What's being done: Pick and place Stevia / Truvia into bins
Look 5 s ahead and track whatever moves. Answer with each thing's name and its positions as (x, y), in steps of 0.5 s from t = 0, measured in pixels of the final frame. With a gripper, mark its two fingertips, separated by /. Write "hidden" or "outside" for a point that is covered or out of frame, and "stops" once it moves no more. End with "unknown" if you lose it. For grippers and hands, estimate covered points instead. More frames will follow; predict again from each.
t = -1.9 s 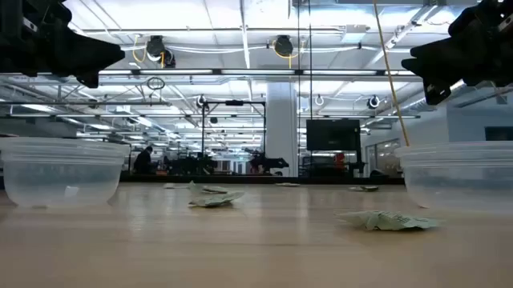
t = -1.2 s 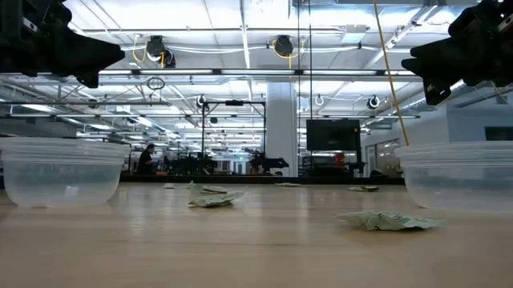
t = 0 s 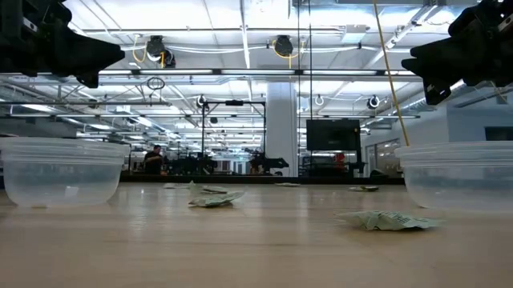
robot's left gripper: (124, 53)/(120, 49) (125, 67)/(121, 61) (129, 34)/(125, 27) (150, 29)/(147, 22) (153, 39)/(151, 31) (160, 47)/(158, 40) (170, 48)/(170, 43) (175, 59)/(176, 54) stops
robot's right gripper: (414, 68)/(407, 76) (414, 68)/(407, 76) (413, 62)/(406, 70) (410, 58)/(404, 69) (400, 62)/(397, 69) (393, 16)/(388, 22) (352, 84)/(354, 85) (359, 163)/(360, 162) (369, 180)/(366, 177) (377, 192)/(375, 188) (366, 180)/(366, 180)

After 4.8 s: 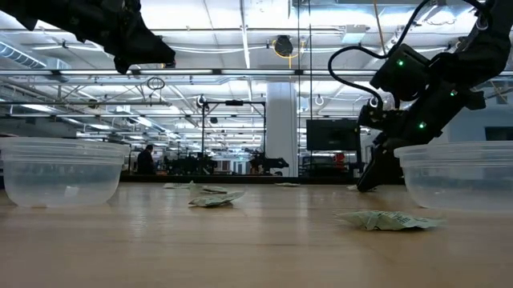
green sweetener packet: (362, 188) (362, 188) (362, 187) (362, 187) (362, 187) (361, 187) (342, 170) (358, 116) (426, 88) (441, 132) (456, 177)
robot's right gripper: (367, 186)/(367, 184) (359, 166)/(359, 166) (366, 168)/(367, 166) (367, 178)/(370, 173) (370, 187)/(372, 182) (372, 194)/(373, 191) (355, 181)/(356, 181) (336, 79)/(336, 79) (461, 86)/(461, 86) (465, 132)/(465, 132) (467, 140)/(464, 142)

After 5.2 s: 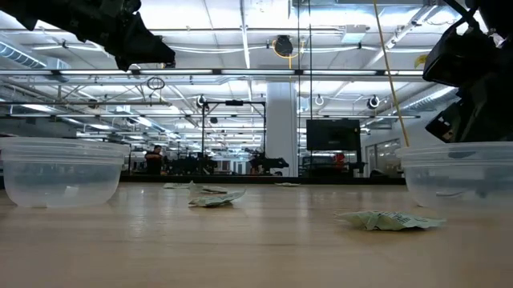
green sweetener packet: (177, 186) (177, 186) (177, 186) (177, 186) (177, 186) (177, 186) (179, 186) (187, 175) (186, 140) (103, 105) (64, 145)
robot's left gripper: (175, 59)/(175, 55) (175, 59)/(176, 54) (177, 77)/(180, 72) (187, 140)/(193, 138) (191, 168)/(200, 165) (185, 184)/(193, 184) (185, 187)/(189, 187) (194, 176)/(194, 176) (202, 137)/(202, 137) (119, 93)/(119, 93) (72, 150)/(72, 150)
robot's right gripper: (469, 139)/(462, 144) (432, 27)/(419, 42) (352, 87)/(351, 89) (345, 106)/(345, 108) (348, 121)/(350, 121) (349, 120)/(350, 121) (349, 121)/(350, 121) (349, 121)/(350, 122) (351, 124)/(352, 125) stops

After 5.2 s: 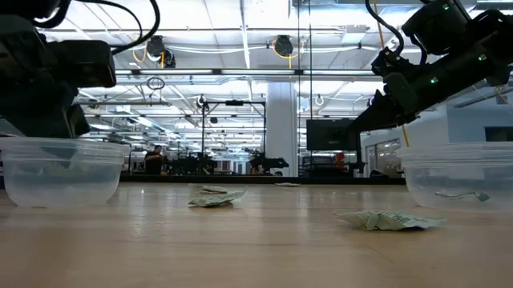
green sweetener packet: (54, 169) (63, 178) (64, 187) stops
green sweetener packet: (208, 189) (208, 189) (208, 189) (208, 189) (208, 189) (208, 189) (208, 189) (209, 188) (210, 187) (212, 187) (169, 133)
clear plastic bin: (63, 172) (50, 169) stops
robot's left gripper: (73, 164)/(73, 164) (78, 177)/(77, 175) (88, 156)/(84, 148) (138, 80)/(136, 73) (174, 129)/(178, 122) (186, 170)/(194, 162) (187, 184)/(195, 177) (193, 190)/(201, 183) (196, 189)/(202, 183) (200, 183)/(201, 183) (190, 105)/(190, 105)

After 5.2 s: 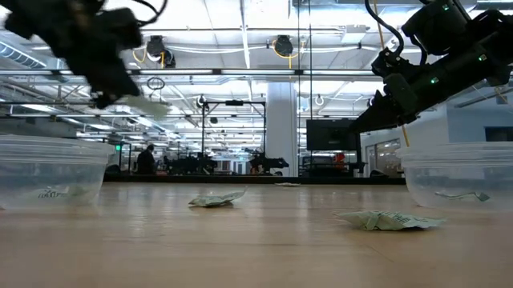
green sweetener packet: (147, 106) (62, 148) (28, 169) (22, 178) (22, 190) stops
robot's left gripper: (139, 93)/(139, 93) (56, 115)/(56, 115) (36, 143)/(35, 142) (46, 148)/(37, 142) (51, 149)/(43, 142) (66, 149)/(60, 142) (157, 76)/(151, 70) (204, 60)/(206, 57) (199, 79)/(202, 77) (203, 91)/(207, 90) (208, 103)/(211, 103)
robot's right gripper: (354, 128)/(355, 129) (354, 128)/(355, 129) (353, 127)/(354, 128) (353, 127)/(354, 128) (353, 127)/(355, 128) (353, 127)/(355, 128) (351, 124)/(352, 125) (308, 87)/(312, 89) (308, 163)/(313, 159) (292, 162)/(300, 160) (302, 188)/(308, 185)

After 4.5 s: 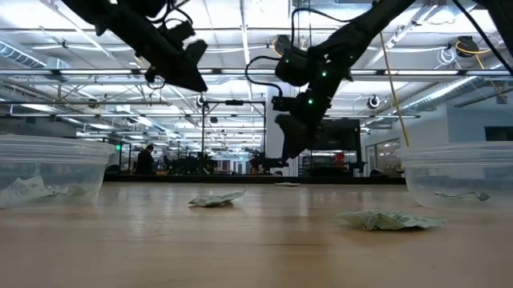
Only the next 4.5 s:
robot's left gripper: (203, 91)/(207, 90) (208, 103)/(211, 103) stops
robot's right gripper: (292, 162)/(300, 160) (302, 188)/(308, 185) (299, 185)/(306, 183) (301, 184)/(307, 184) (302, 188)/(305, 188) (303, 188)/(303, 188) (297, 167)/(298, 167) (281, 168)/(290, 168) (289, 179)/(298, 179) (293, 190)/(302, 189)

